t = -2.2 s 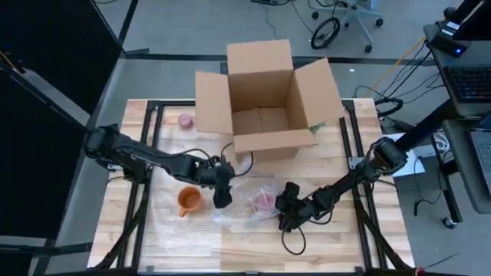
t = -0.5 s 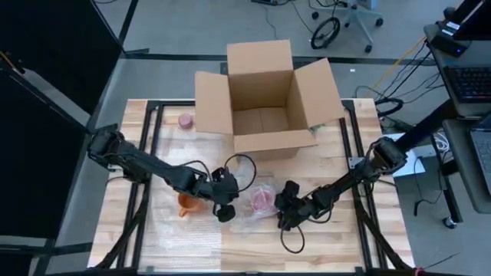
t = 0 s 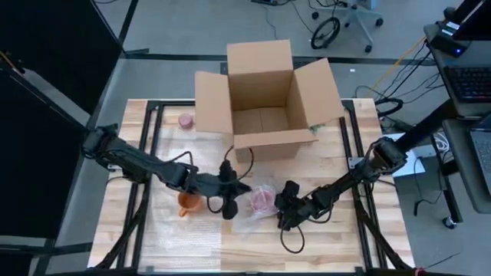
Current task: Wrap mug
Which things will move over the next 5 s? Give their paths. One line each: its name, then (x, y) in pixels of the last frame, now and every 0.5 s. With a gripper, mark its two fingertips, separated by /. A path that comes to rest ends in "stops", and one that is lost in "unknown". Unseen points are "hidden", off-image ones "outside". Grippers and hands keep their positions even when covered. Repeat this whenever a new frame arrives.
pink mug: (263, 201) (263, 201) (263, 202) (263, 203) (263, 207) (263, 210) stops
clear bubble wrap sheet: (255, 202) (259, 202) (261, 202) (261, 202) (263, 203) (265, 204) (269, 207) (267, 207) (263, 207) (256, 208) (256, 208)
left gripper: (251, 190)/(250, 187) (261, 203)/(261, 200) (267, 208)/(266, 205) (268, 209)/(267, 205) (261, 208)/(261, 204) (253, 207)/(253, 203) (254, 207)/(254, 203) (255, 207)/(255, 203) (255, 207)/(255, 203) (257, 209)/(258, 204) (256, 212)/(258, 200)
right gripper: (274, 209)/(273, 204) (274, 209)/(273, 204) (277, 210)/(277, 203) (286, 213)/(287, 201) (289, 202)/(290, 191) (288, 185)/(289, 178) (292, 185)/(293, 172) (288, 214)/(288, 200) (267, 219)/(267, 202) (271, 219)/(272, 204) (272, 218)/(273, 204)

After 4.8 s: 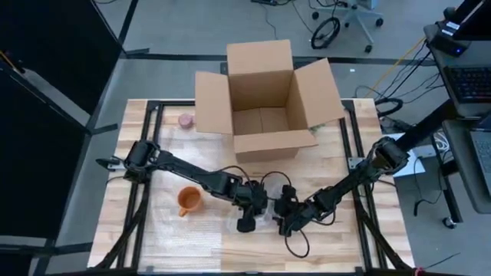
right gripper: (272, 219)/(273, 204) (272, 218)/(273, 204) (273, 218)/(273, 204) (273, 217)/(274, 202) (279, 204)/(282, 191) (293, 202)/(293, 190) (291, 207)/(288, 198) (275, 210)/(274, 204) (263, 212)/(263, 207) stops

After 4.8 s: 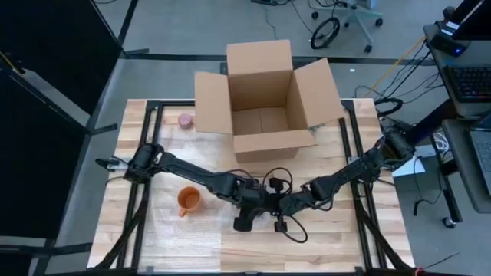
left gripper: (252, 214)/(255, 199) (243, 213)/(246, 198) (235, 212)/(237, 197) (226, 212)/(229, 195) (230, 216)/(233, 200) (243, 214)/(244, 204) (248, 213)/(249, 209) (251, 214)/(252, 210) (248, 213)/(249, 209) (245, 212)/(246, 208) (242, 212)/(243, 208)
right gripper: (262, 209)/(262, 204) (263, 208)/(263, 203) (264, 208)/(264, 203) (265, 207)/(265, 202) (263, 205)/(263, 201) (257, 202)/(257, 198) (254, 201)/(254, 197) (254, 203)/(254, 198) (255, 205)/(254, 197) stops

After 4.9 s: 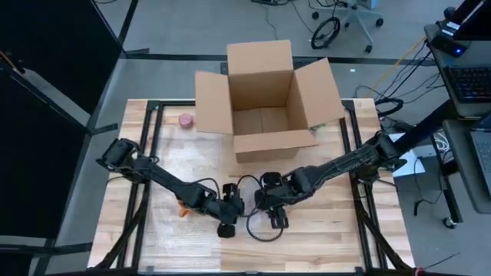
left gripper: (242, 212)/(243, 208) (242, 212)/(243, 208) (242, 212)/(243, 208) (242, 212)/(243, 208) (242, 212)/(243, 207) (242, 212)/(243, 207) (240, 213)/(242, 201) (242, 201)/(241, 187) (252, 188)/(248, 175) (256, 193)/(253, 180) (259, 198)/(259, 184)
right gripper: (256, 209)/(255, 195) (257, 202)/(257, 188) (255, 203)/(255, 189) (253, 207)/(253, 195) (252, 209)/(252, 200) (251, 211)/(250, 205) stops

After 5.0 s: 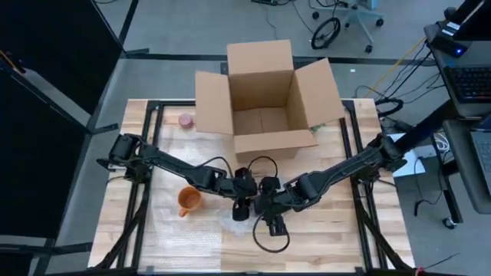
left gripper: (259, 198)/(259, 184) (257, 202)/(258, 188) (254, 207)/(257, 192) (255, 211)/(259, 196) (254, 214)/(258, 201) (255, 213)/(257, 206) (254, 213)/(255, 208) (253, 214)/(255, 209) (253, 214)/(254, 209) (251, 214)/(253, 208) (248, 213)/(252, 200)
right gripper: (255, 211)/(253, 205) (266, 216)/(265, 207) (276, 222)/(276, 208) (278, 225)/(280, 210) (277, 223)/(282, 209) (276, 223)/(281, 210) (276, 223)/(280, 210) (275, 223)/(280, 210) (269, 220)/(275, 205) (260, 219)/(265, 206) (257, 219)/(261, 208)

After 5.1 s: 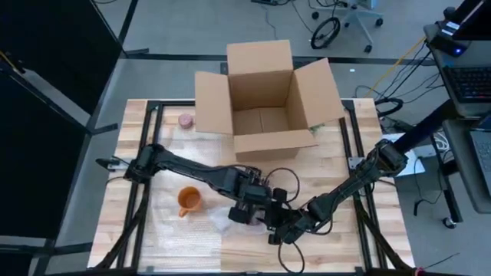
pink mug: (253, 215) (254, 215) (255, 215) (255, 215) (255, 215) (255, 215) (255, 215) (255, 215) (252, 214) (245, 211) (242, 212)
left gripper: (247, 212)/(252, 198) (241, 204)/(245, 189) (221, 202)/(225, 186) (217, 212)/(220, 197) (219, 220)/(222, 205) (224, 222)/(226, 215) (230, 222)/(231, 216) (236, 221)/(236, 217) (237, 220)/(237, 216) (237, 220)/(238, 215) (232, 225)/(234, 212)
right gripper: (257, 219)/(260, 209) (257, 219)/(259, 209) (257, 219)/(259, 209) (258, 219)/(259, 209) (258, 219)/(259, 209) (258, 219)/(259, 209) (258, 219)/(260, 210) (258, 219)/(260, 210) (253, 217)/(254, 209) (247, 209)/(248, 202) (244, 212)/(245, 205)

